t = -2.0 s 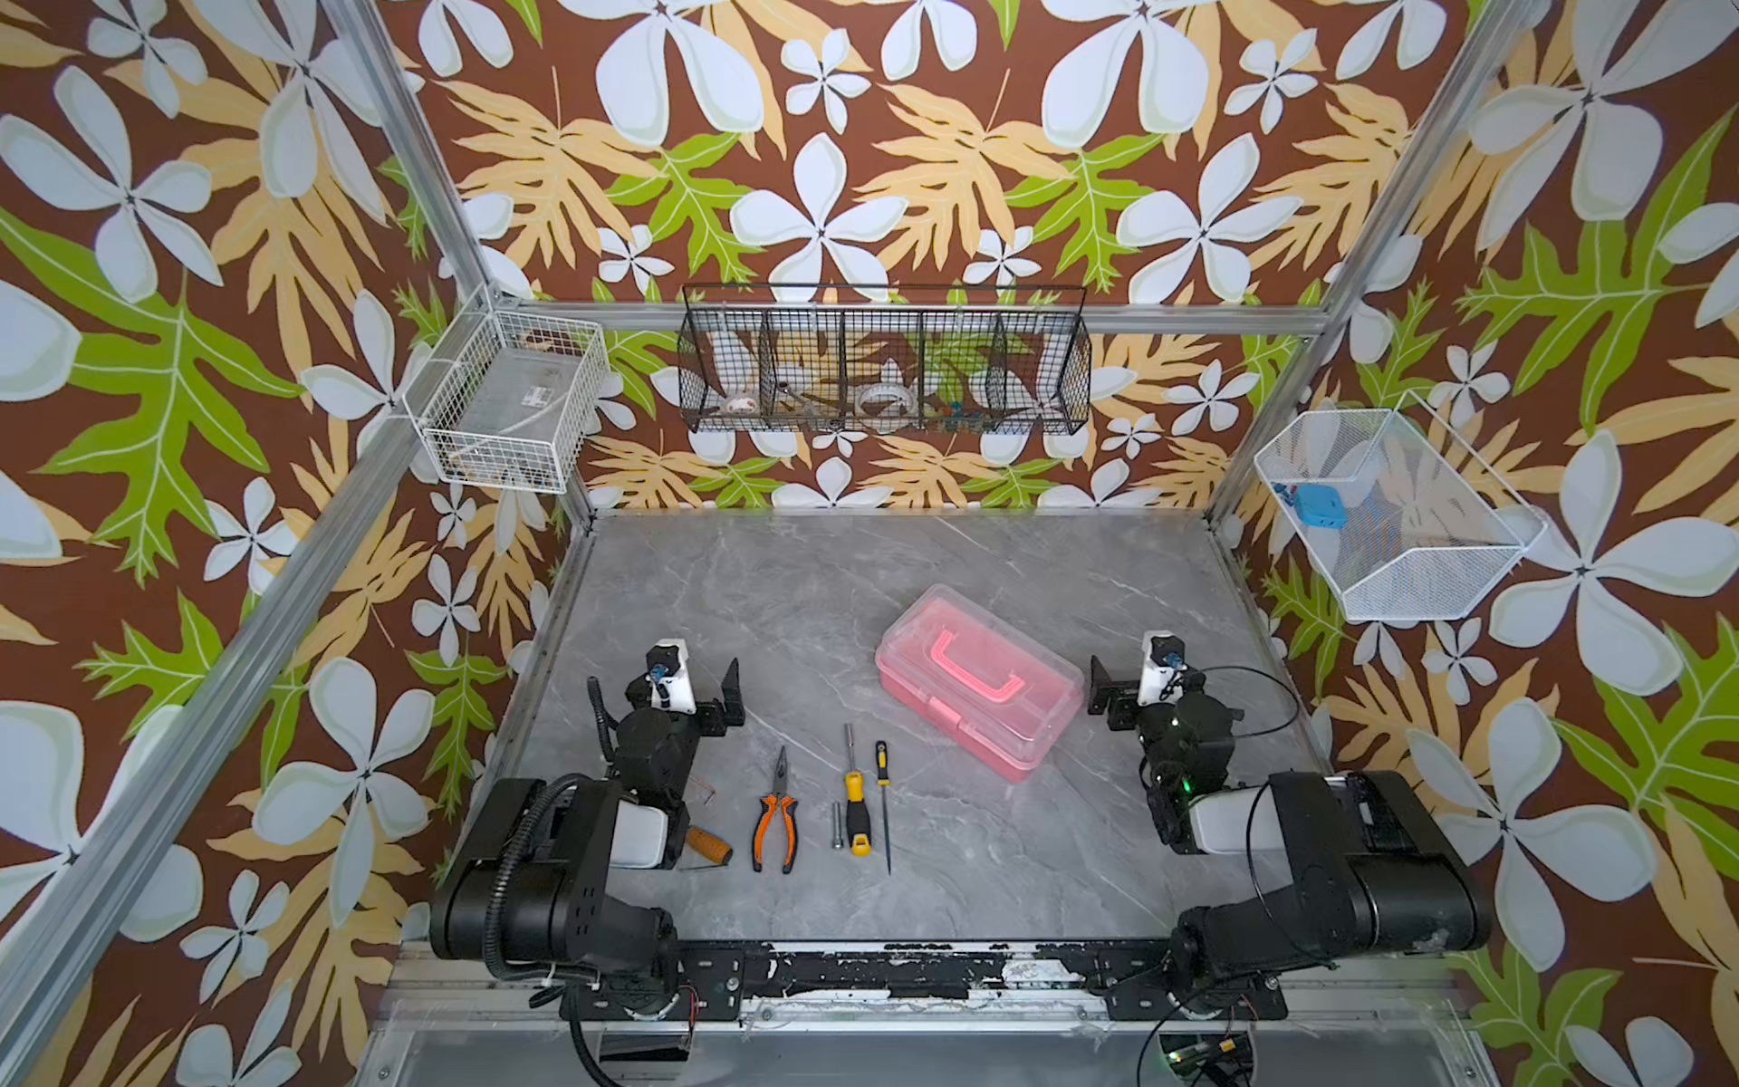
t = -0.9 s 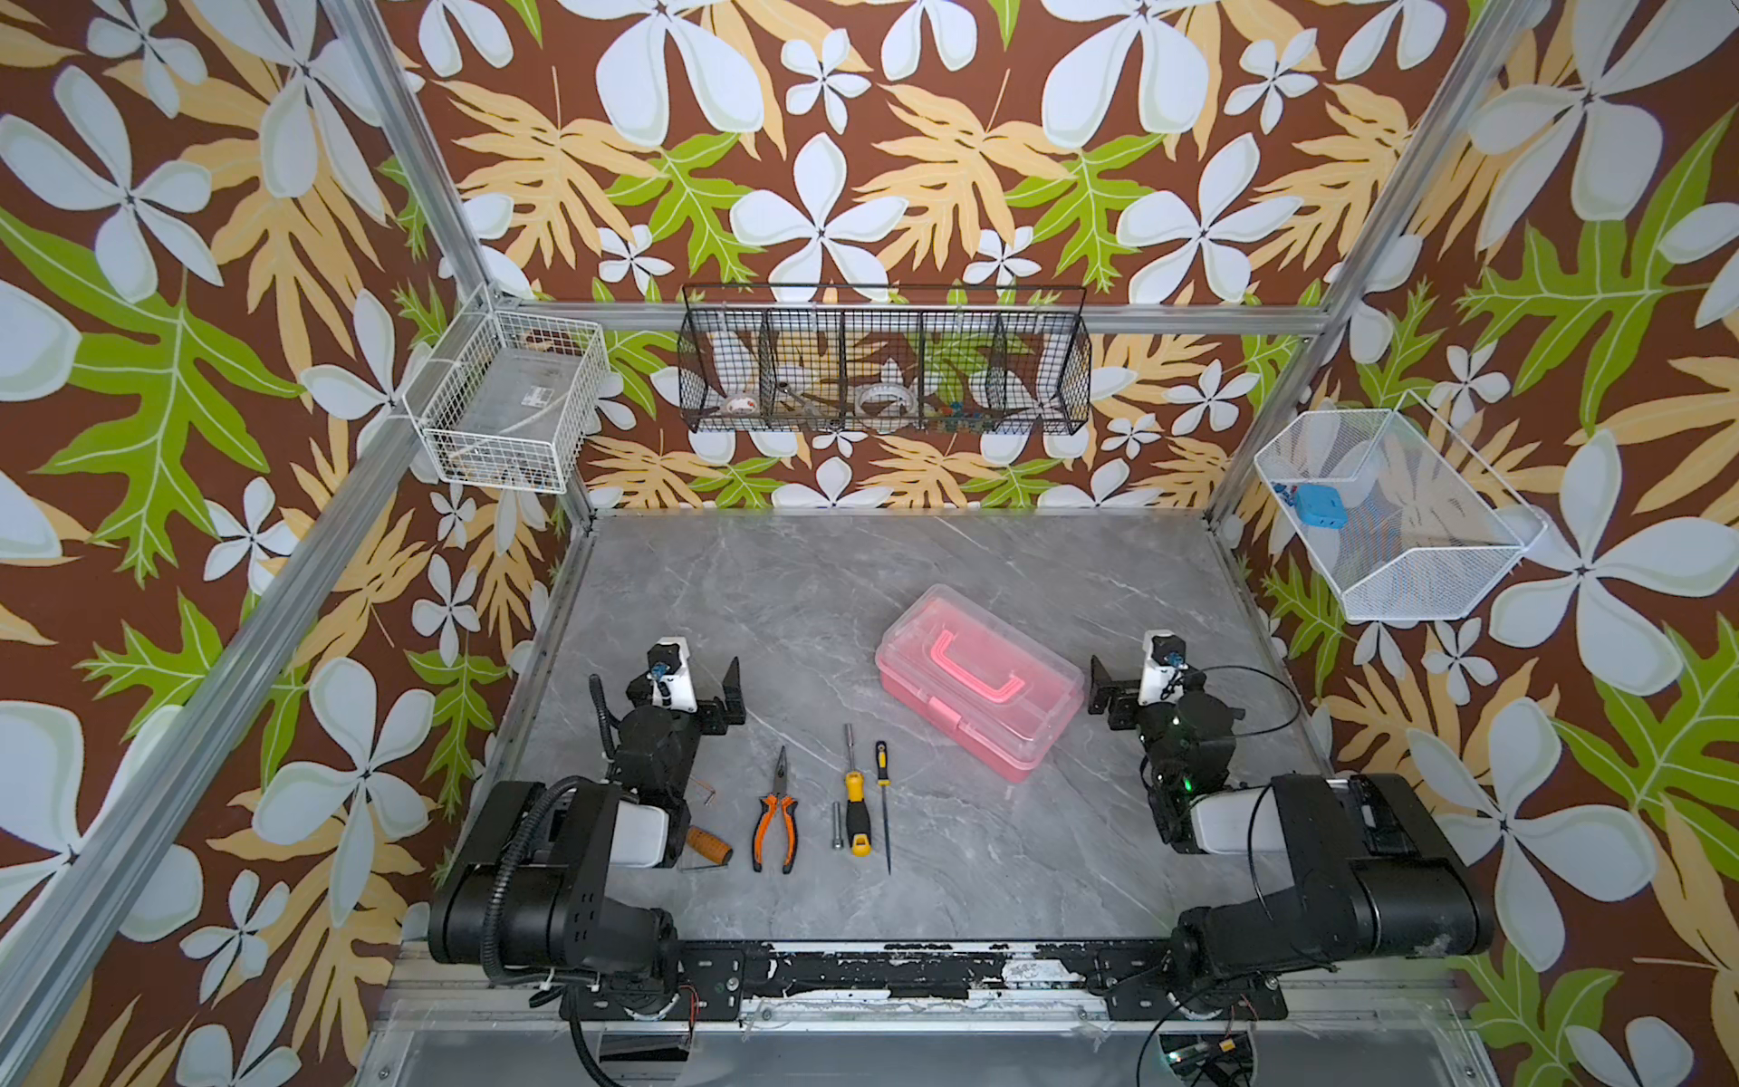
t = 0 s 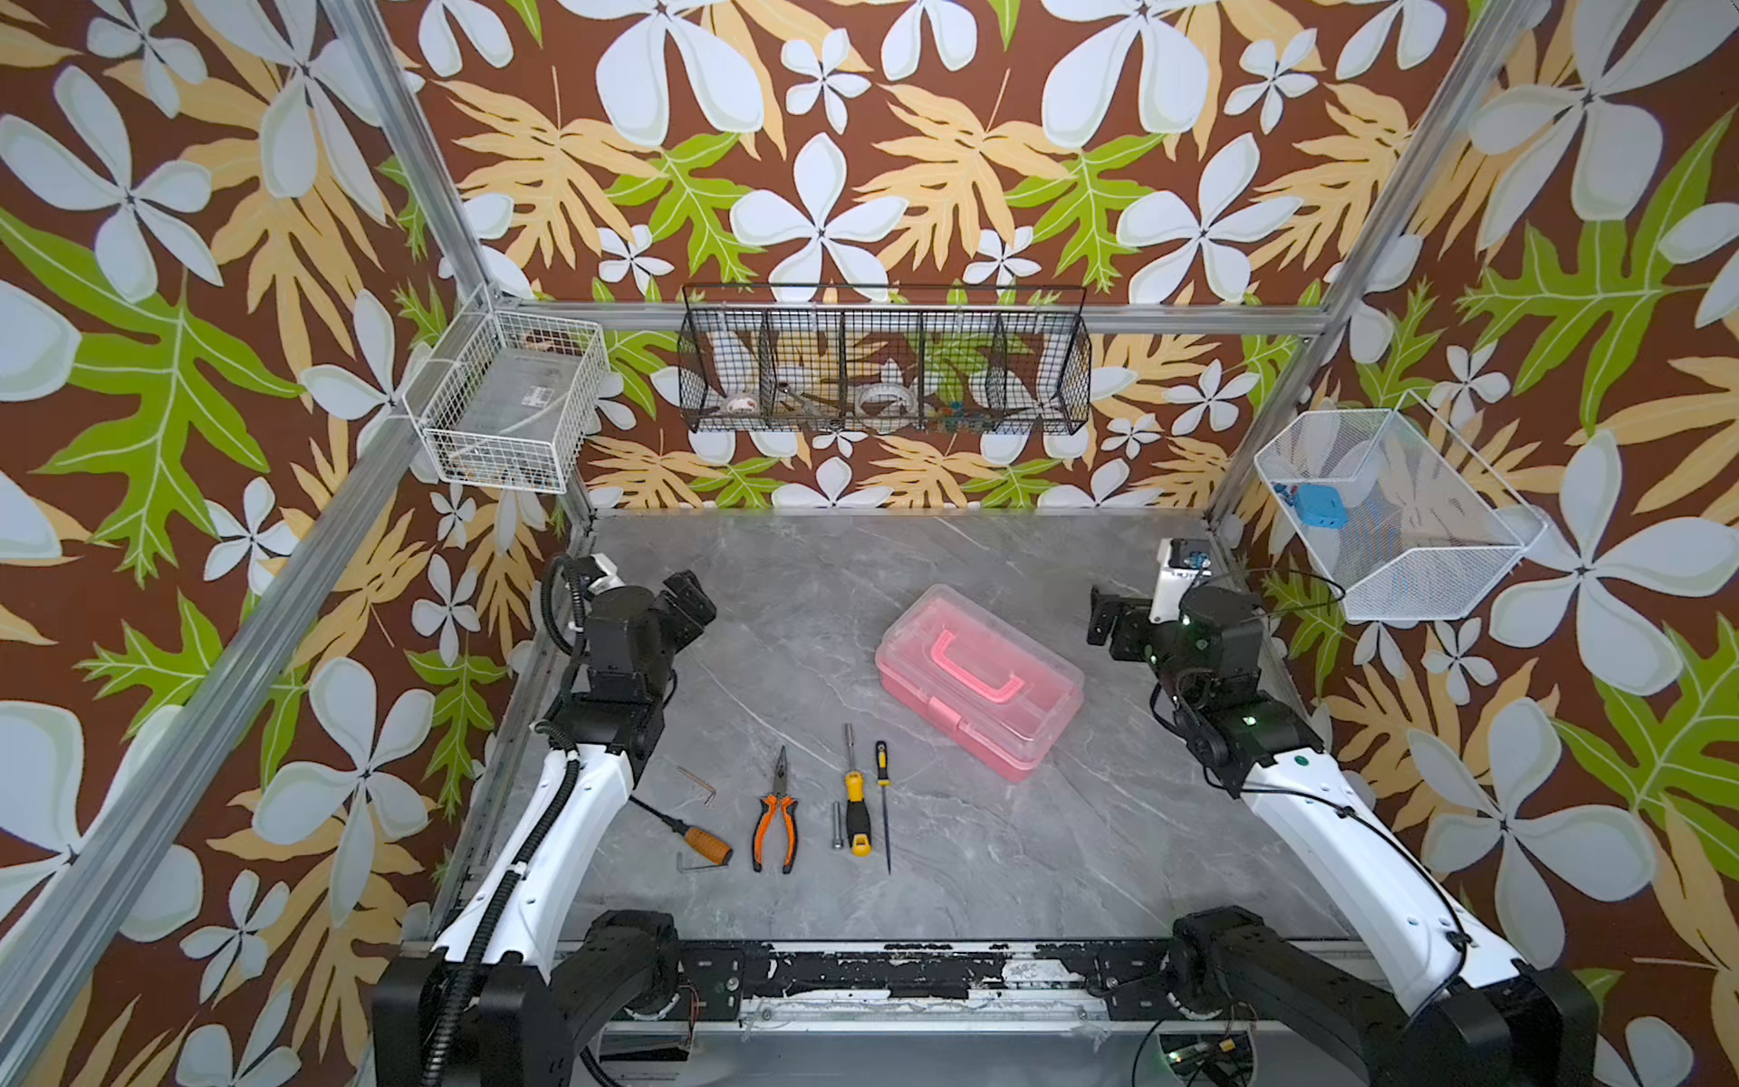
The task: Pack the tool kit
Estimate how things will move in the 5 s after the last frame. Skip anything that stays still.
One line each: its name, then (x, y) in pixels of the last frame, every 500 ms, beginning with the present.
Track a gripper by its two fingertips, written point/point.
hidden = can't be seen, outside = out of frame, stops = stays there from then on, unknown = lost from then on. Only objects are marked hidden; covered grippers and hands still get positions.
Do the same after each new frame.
pink toolbox with clear lid: (978, 679) (978, 679) (978, 679) (1008, 660) stops
robot's left gripper: (645, 614)/(691, 576) (793, 658)/(828, 638) (875, 659)/(901, 646) (954, 639)/(978, 628) (968, 609)/(997, 598) (928, 671)/(959, 658) (933, 689)/(959, 668) (938, 698)/(956, 673) (951, 686)/(966, 661) stops
robot's right gripper: (1095, 590)/(1166, 595) (1037, 630)/(1080, 629) (1015, 644)/(1053, 645) (1026, 658)/(1065, 664) (1042, 625)/(1094, 633) (1010, 617)/(1047, 611) (974, 650)/(1015, 640) (960, 634)/(996, 628) (954, 638)/(983, 638) (981, 602)/(1029, 601) (1006, 625)/(1052, 628)

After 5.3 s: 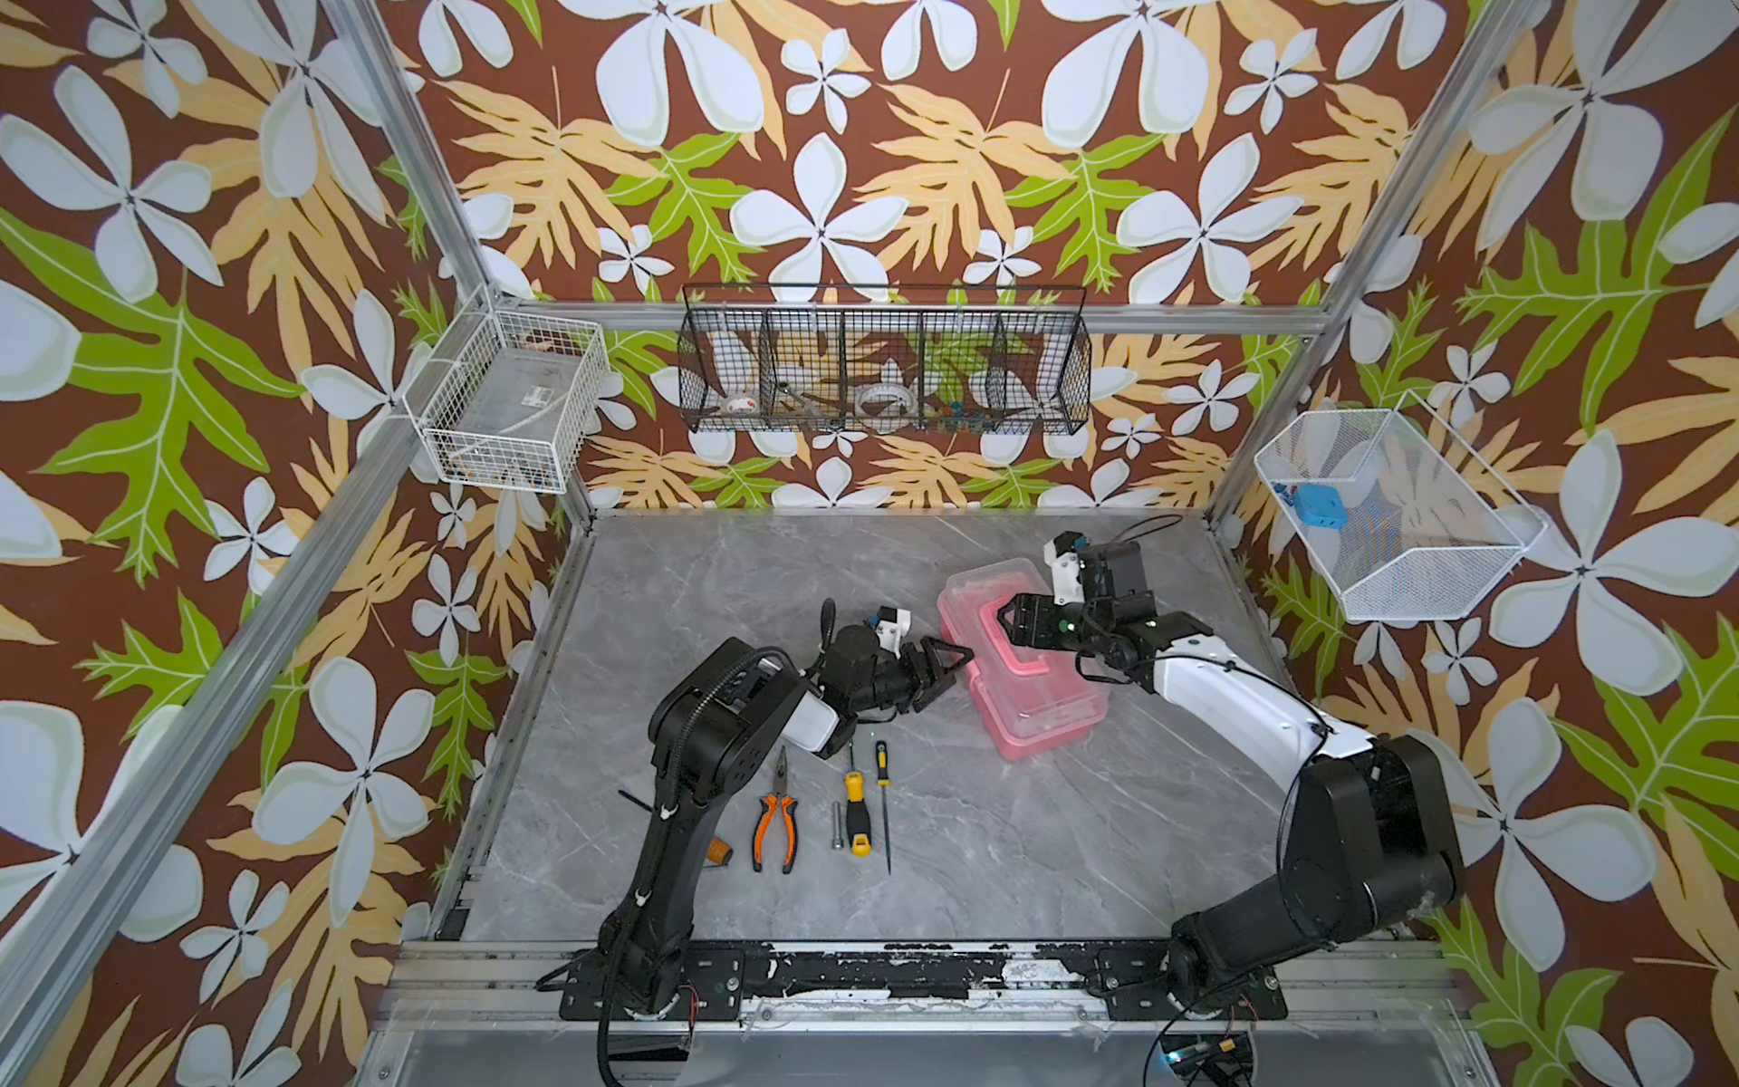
robot's left gripper: (956, 676)/(972, 654) (959, 670)/(971, 651) (959, 666)/(973, 647) (955, 675)/(970, 655) (958, 671)/(969, 654) (959, 672)/(967, 651) (961, 664)/(964, 647) (953, 662)/(962, 645) (944, 658)/(962, 645) (926, 683)/(952, 665) (915, 657)/(949, 641)
robot's right gripper: (1000, 619)/(1042, 623) (1063, 617)/(1120, 628) (1027, 629)/(1067, 638) (1019, 647)/(1066, 656) (1016, 644)/(1059, 651) stops

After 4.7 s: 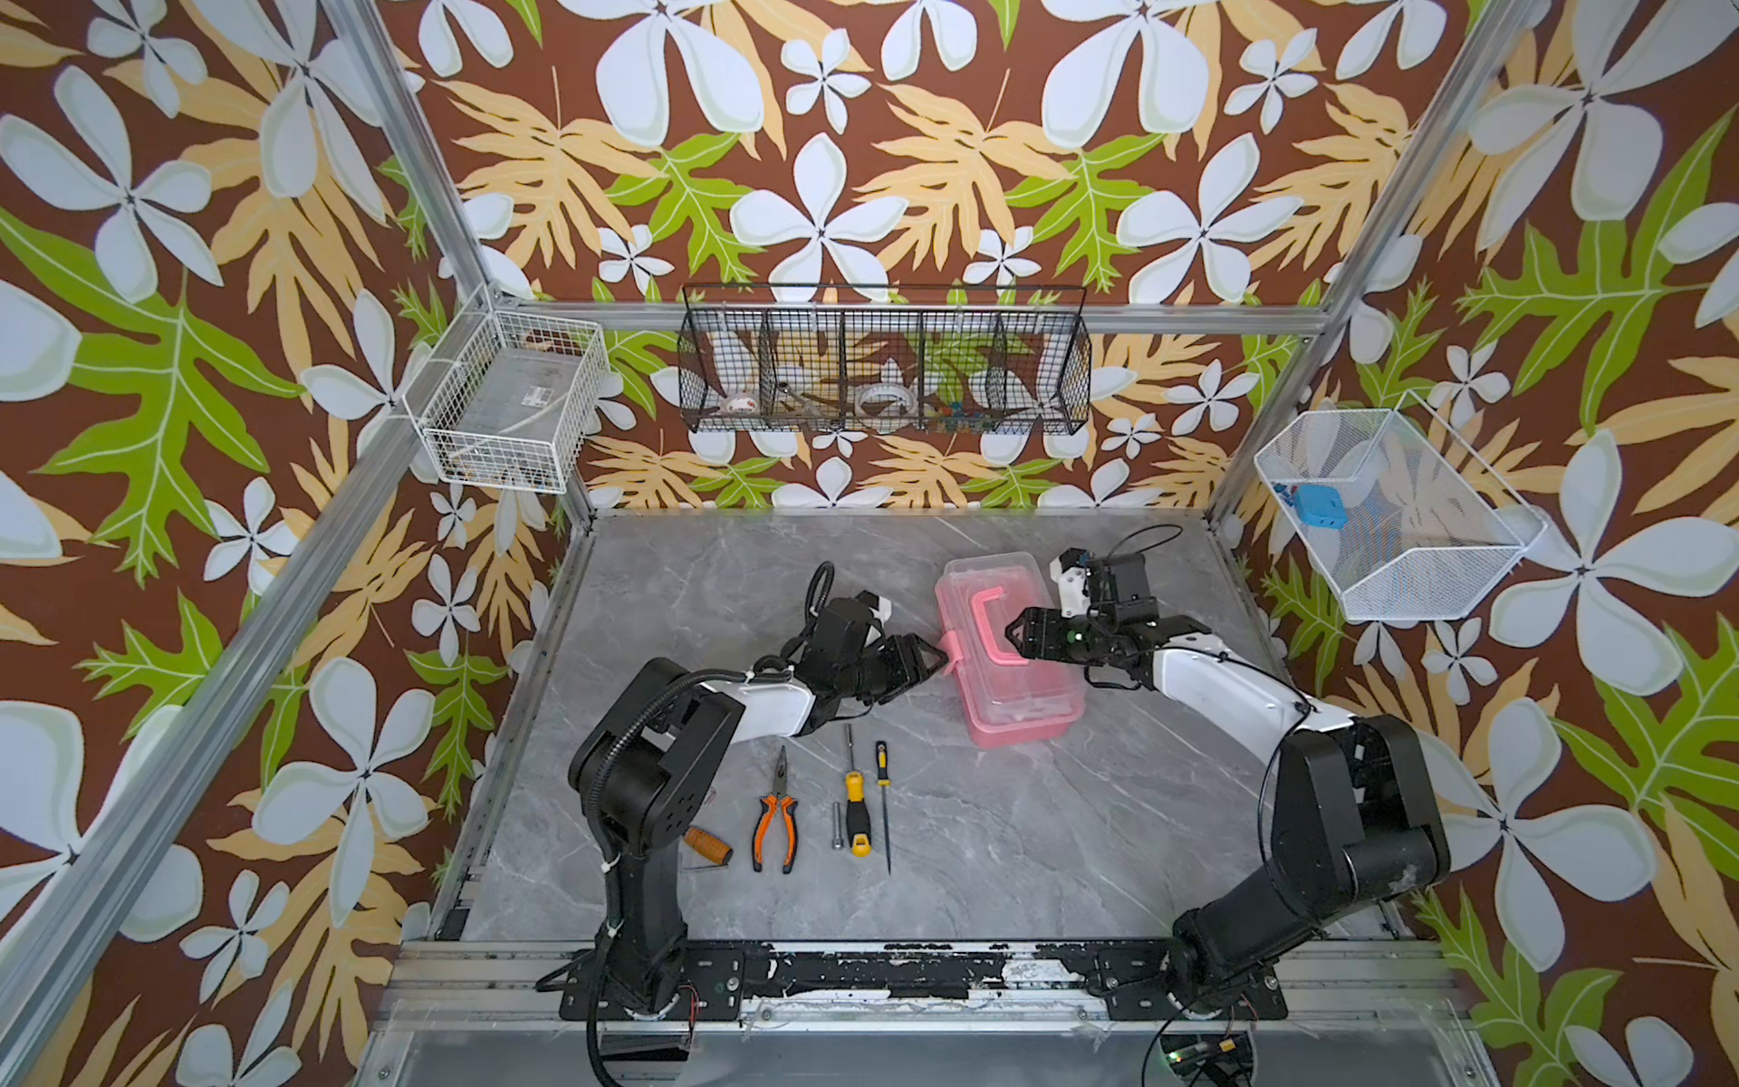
robot's right gripper: (1010, 635)/(1051, 641) (1010, 636)/(1052, 641) (1008, 634)/(1049, 639) (1009, 629)/(1050, 634) (1009, 628)/(1049, 633) (1020, 633)/(1065, 639) (1020, 625)/(1069, 630) (970, 636)/(1019, 627) (958, 643)/(1003, 629) (962, 639)/(991, 629) (956, 631)/(973, 627)

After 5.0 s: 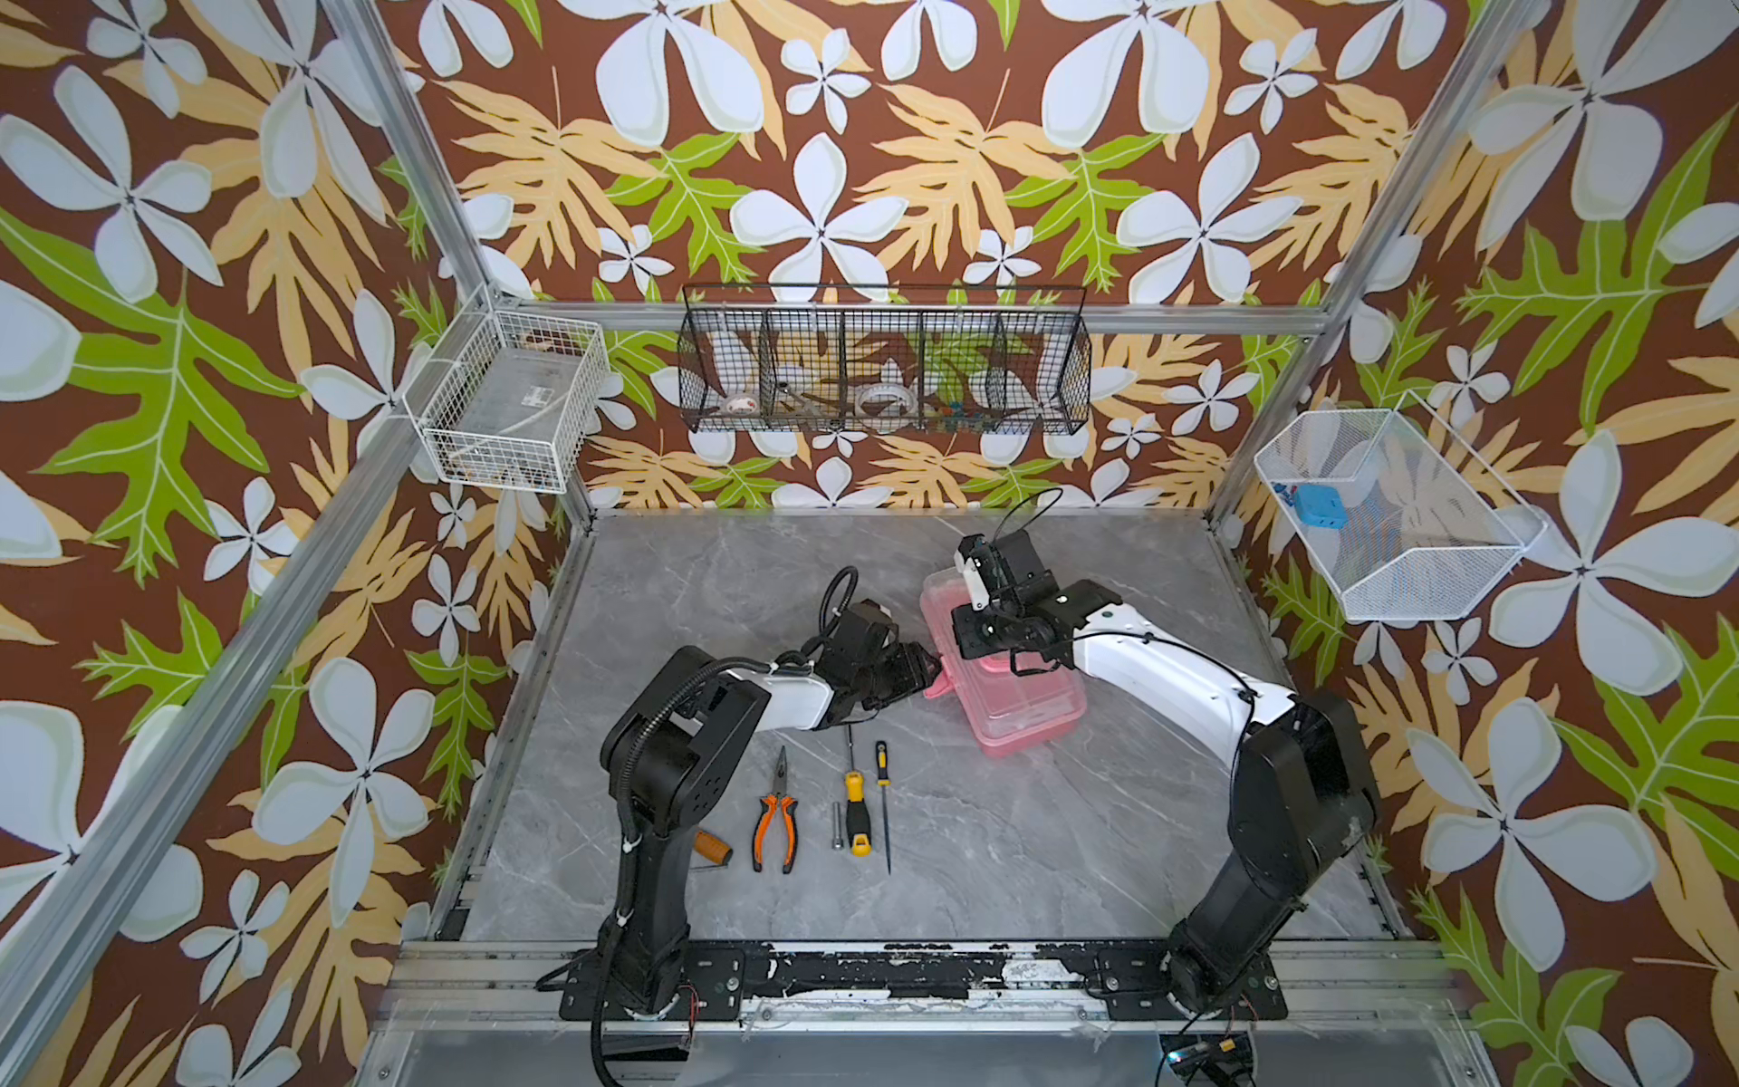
robot's left gripper: (911, 681)/(940, 667) (909, 681)/(939, 667) (910, 676)/(941, 663) (910, 663)/(942, 650) (904, 652)/(937, 640) (903, 634)/(936, 622) (892, 648)/(925, 635) (898, 659)/(930, 645) (914, 651)/(946, 637) stops
robot's right gripper: (956, 631)/(973, 627) (967, 625)/(977, 625) (952, 632)/(986, 630) (955, 624)/(976, 630) (956, 620)/(966, 627) (964, 617)/(968, 621) (984, 599)/(986, 603) (1002, 592)/(1004, 596) stops

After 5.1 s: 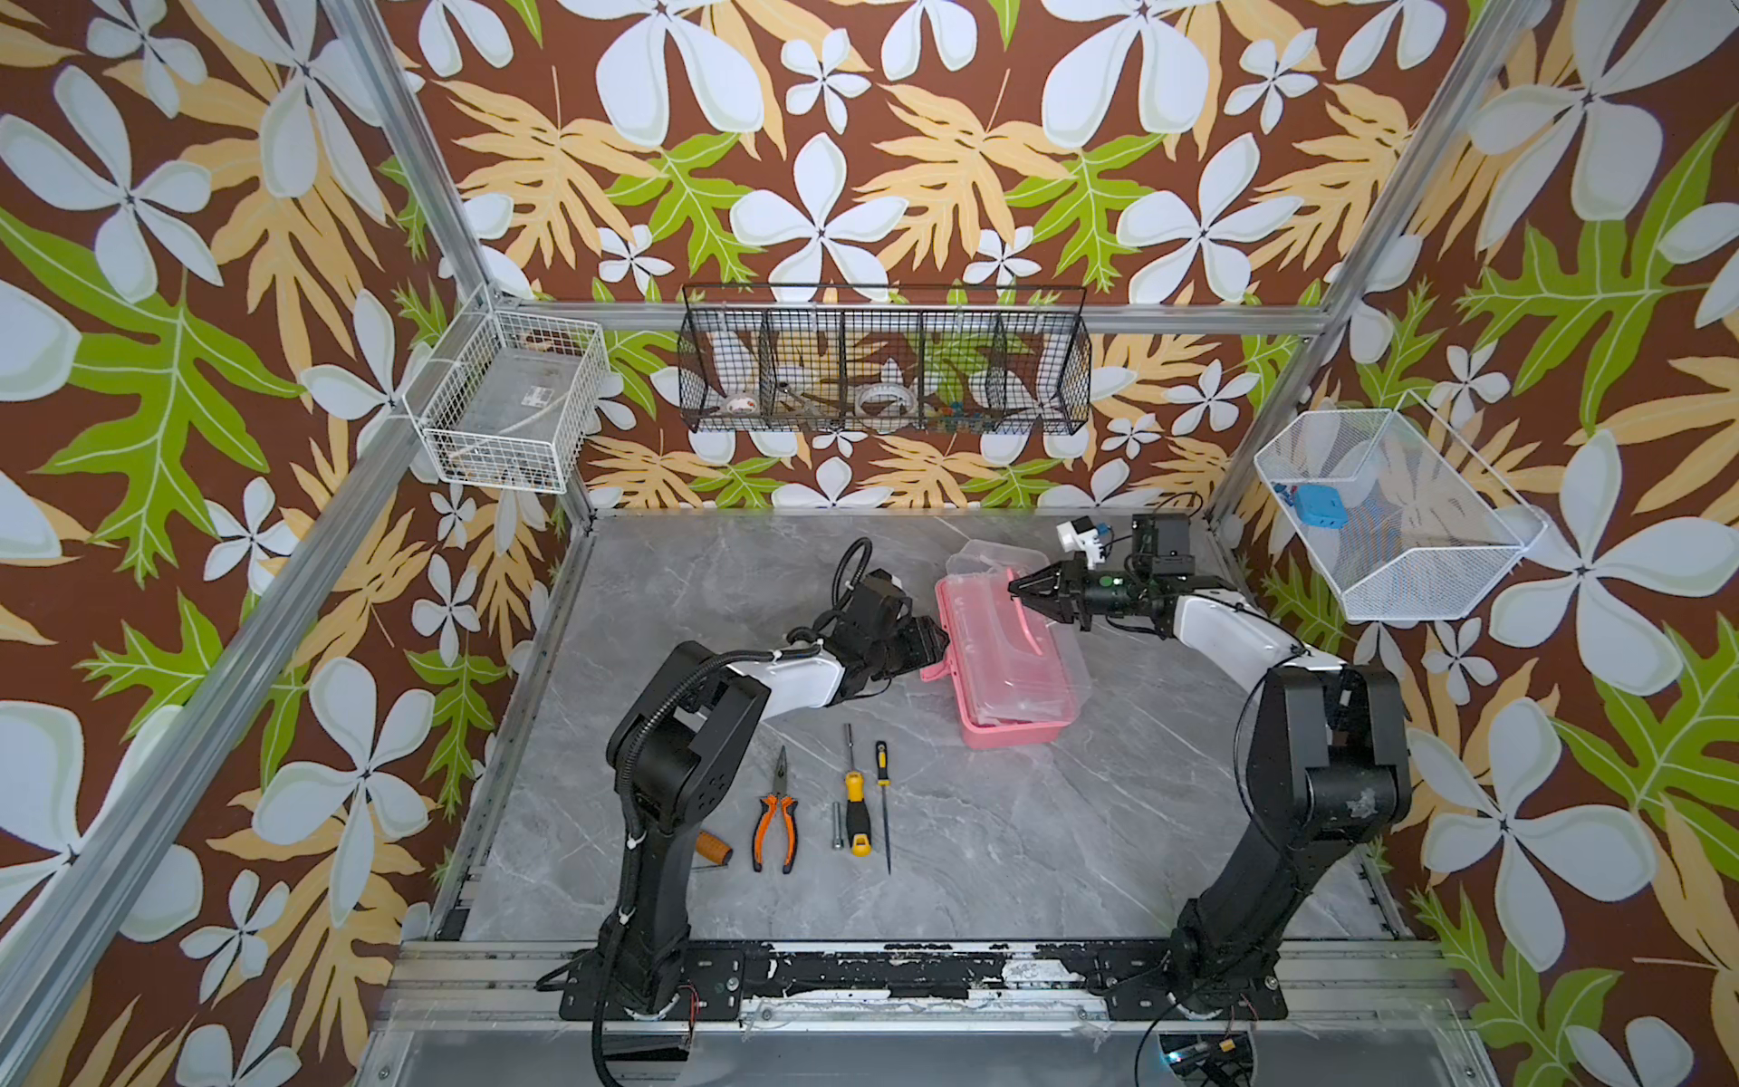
pink toolbox with clear lid: (1011, 647) (1013, 644) (1016, 639) (1014, 636) (1008, 636) (1001, 636) (992, 636) (978, 625) (984, 630) (993, 633) (997, 642)
robot's left gripper: (916, 649)/(947, 638) (923, 647)/(955, 636) (930, 632)/(956, 625) (946, 621)/(953, 620) (941, 623)/(947, 622) (930, 622)/(937, 621) (921, 623)/(927, 622) (885, 628)/(891, 626) stops
robot's right gripper: (1010, 588)/(1012, 592) (1010, 588)/(1012, 592) (1010, 585)/(1012, 590) (1012, 579)/(1013, 584) (1068, 576)/(1069, 581) (1014, 544)/(1044, 552) (1002, 581)/(1014, 580) (1063, 571)/(1064, 571) (1078, 604)/(1083, 606) (1102, 562)/(1128, 572) (1068, 619)/(1070, 619)

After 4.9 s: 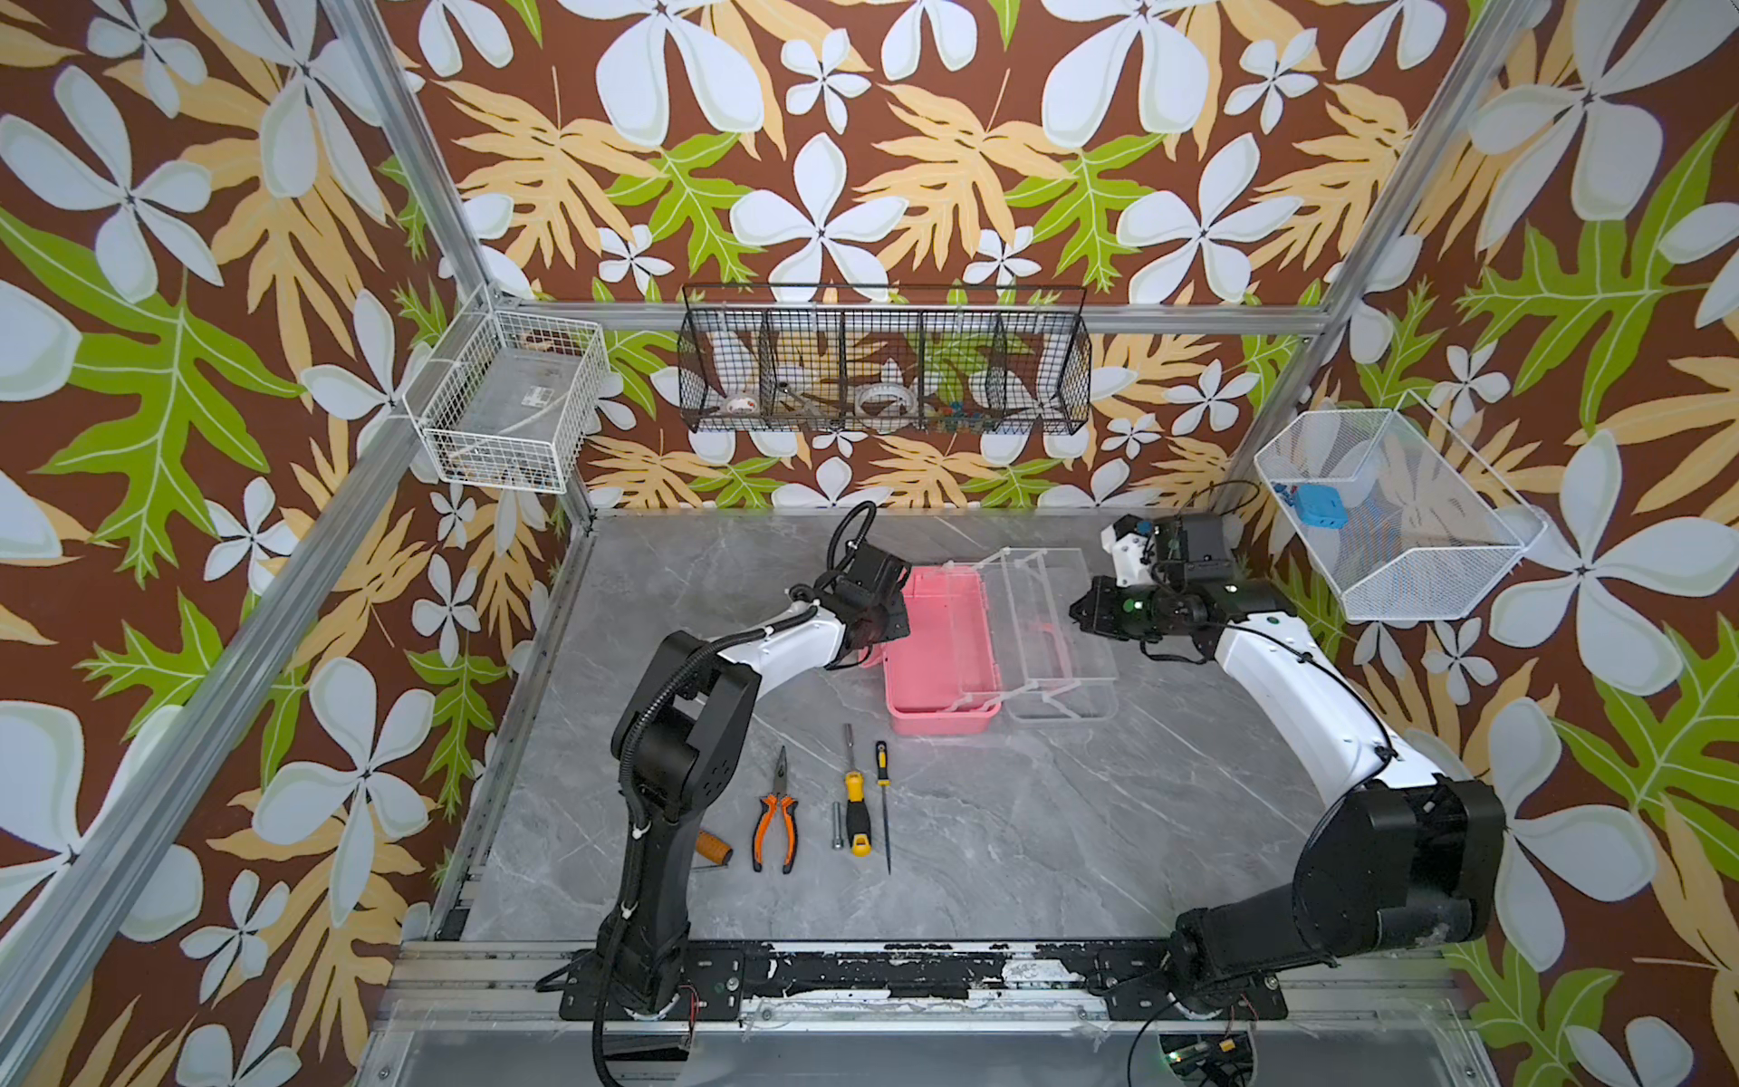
robot's left gripper: (882, 624)/(889, 622) (874, 624)/(899, 617) (803, 591)/(841, 572) (734, 683)/(776, 660) (746, 709)/(793, 688) (750, 713)/(796, 689) (759, 701)/(800, 674) (763, 702)/(805, 677) (773, 699)/(813, 674) stops
robot's right gripper: (1070, 611)/(1070, 612) (1006, 618)/(1022, 615) (914, 786)/(936, 770) (873, 806)/(903, 788) (848, 773)/(875, 762) (872, 772)/(898, 761) (880, 779)/(908, 769) (866, 762)/(892, 753) (878, 759)/(903, 749) (868, 753)/(878, 748) (863, 716)/(867, 714)

